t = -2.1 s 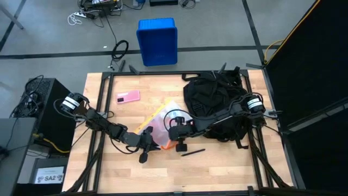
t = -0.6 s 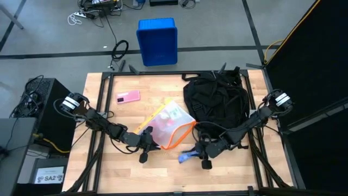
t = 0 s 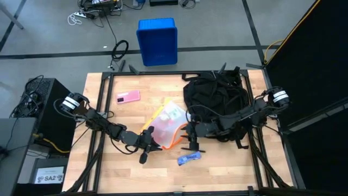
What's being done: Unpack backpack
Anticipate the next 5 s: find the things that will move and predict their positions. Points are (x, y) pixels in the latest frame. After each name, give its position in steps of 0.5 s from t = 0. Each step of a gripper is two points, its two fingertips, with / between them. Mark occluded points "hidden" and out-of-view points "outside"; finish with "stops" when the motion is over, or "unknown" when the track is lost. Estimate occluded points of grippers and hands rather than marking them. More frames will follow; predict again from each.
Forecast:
red flower-shaped case: (159, 128) (160, 130) (159, 131) (156, 130) (169, 134) (181, 139) (192, 150) (205, 149) stops
robot's right gripper: (181, 136)/(181, 131) (166, 142)/(165, 135) (160, 147)/(157, 138) (159, 141)/(158, 137) (168, 143)/(167, 138) (181, 149)/(179, 144) (198, 162)/(196, 157) (206, 159)/(204, 153) (204, 163)/(201, 150) (188, 138)/(191, 127) (181, 140)/(183, 133)

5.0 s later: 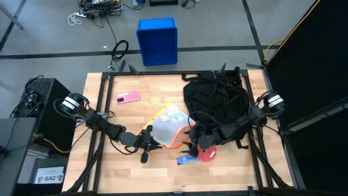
translucent pouch with orange zipper: (167, 126) (164, 124) (158, 122) stops
black backpack: (216, 106) (216, 106) (216, 106) (216, 106) (216, 106) (216, 106) (216, 106) (216, 106) (215, 108) (212, 114) (214, 111)
small red box: hidden hidden hidden hidden (178, 131) hidden hidden hidden hidden (195, 136) hidden
small round orange-and-white item: (165, 118) (162, 117) (154, 118) stops
white and teal sachet: (176, 117) (173, 114) (164, 113) stops
robot's right gripper: (181, 140)/(183, 133) (177, 128)/(180, 121) (171, 123)/(173, 119) (177, 130)/(177, 130) (175, 129)/(175, 129) (181, 136)/(182, 130) (191, 138)/(192, 130) (192, 136)/(195, 129) (191, 133)/(191, 130) (195, 137)/(195, 132) (200, 140)/(200, 135)

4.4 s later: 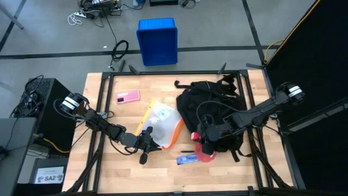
black pen: (193, 151) (193, 153) (192, 155) (192, 157) (192, 158) (192, 158) (192, 158) (193, 152) (189, 151) stops
red flower-shaped case: (206, 151) (206, 155) (206, 159) (206, 168) (206, 175) (206, 175) (206, 175) (209, 162) (209, 155) stops
black backpack: (212, 114) (213, 111) (215, 108) stops
small red box: (195, 136) hidden hidden hidden (201, 145) (202, 148) (203, 148) (203, 143) (200, 142) stops
robot's right gripper: (194, 140)/(194, 134) (200, 134)/(201, 130) (205, 140)/(206, 136) (202, 131)/(203, 127) (202, 152)/(202, 148) (202, 151)/(202, 143) (210, 174)/(208, 169) (215, 160)/(215, 159) (201, 152)/(201, 151) (182, 133)/(182, 133) (167, 129)/(167, 129)

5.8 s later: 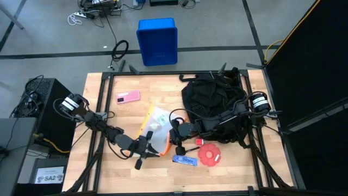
translucent pouch with orange zipper: (159, 131) (158, 135) (158, 139) (157, 143) (155, 143) stops
gray roll in clear wrapper: (157, 139) hidden hidden hidden hidden hidden hidden hidden (191, 135) (196, 142) (185, 150)
small round orange-and-white item: (154, 126) (153, 129) (152, 132) (152, 134) (150, 133) stops
white and teal sachet: (163, 119) (162, 122) (161, 124) (160, 127) (158, 125) (156, 124) stops
robot's left gripper: (161, 156)/(160, 156) (159, 156)/(158, 160) (161, 149)/(159, 158) (160, 147)/(159, 156) (155, 147)/(154, 156) (154, 146)/(154, 155) stops
robot's right gripper: (165, 142)/(164, 141) (165, 140)/(165, 140) (168, 149)/(166, 143) (164, 154)/(162, 144) (159, 151)/(157, 142) (158, 143)/(158, 143) (171, 144)/(171, 144) (182, 144)/(182, 144) (190, 131)/(190, 131) (202, 132)/(202, 131) (196, 141)/(194, 133)

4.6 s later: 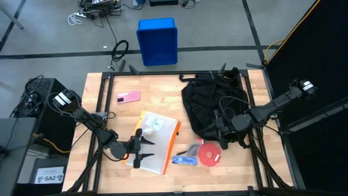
gray roll in clear wrapper: (194, 149) (182, 151) (182, 151) (182, 151) (184, 151) hidden hidden hidden (186, 151) stops
small round orange-and-white item: (148, 131) (148, 131) (148, 131) (149, 131) (152, 132) hidden hidden hidden hidden (208, 146) (208, 150)
slim gray pen: hidden hidden (138, 149) (139, 149) (143, 152) (146, 154) (147, 154) stops
robot's left gripper: (155, 145)/(155, 153) (155, 142)/(155, 151) (151, 132)/(153, 138) (143, 122)/(145, 125) (148, 130)/(149, 133) (151, 132)/(152, 135) (150, 133)/(151, 136) stops
robot's right gripper: (203, 133)/(202, 132) (192, 143)/(191, 136) (174, 144)/(174, 139) (168, 140)/(168, 133) (162, 143)/(162, 132) (155, 146)/(155, 134) (159, 144)/(159, 135) (173, 151)/(172, 141) (185, 144)/(185, 134) (203, 148)/(204, 139) (205, 156)/(206, 143)

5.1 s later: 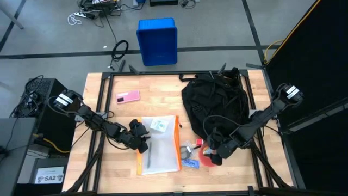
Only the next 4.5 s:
translucent pouch with orange zipper: (158, 145) (158, 145) (158, 145) (157, 146) (156, 147) (156, 147) (162, 146) (164, 147) stops
white and teal sachet: (159, 125) (159, 125) (159, 126) (159, 127) (159, 128) (159, 128) (162, 127) (166, 129) stops
robot's left gripper: (149, 134)/(150, 137) (149, 133)/(150, 136) (149, 133)/(150, 136) (151, 136)/(152, 139) (150, 144)/(150, 148) (143, 151)/(144, 154) (151, 152)/(151, 155) (153, 151)/(153, 154) stops
robot's right gripper: (204, 155)/(205, 141) (189, 142)/(190, 133) (173, 146)/(173, 139) (168, 152)/(166, 145) (170, 157)/(167, 150) (170, 159)/(167, 152) (167, 159)/(165, 153) (161, 161)/(158, 155) (162, 155)/(159, 148) (162, 154)/(161, 152)

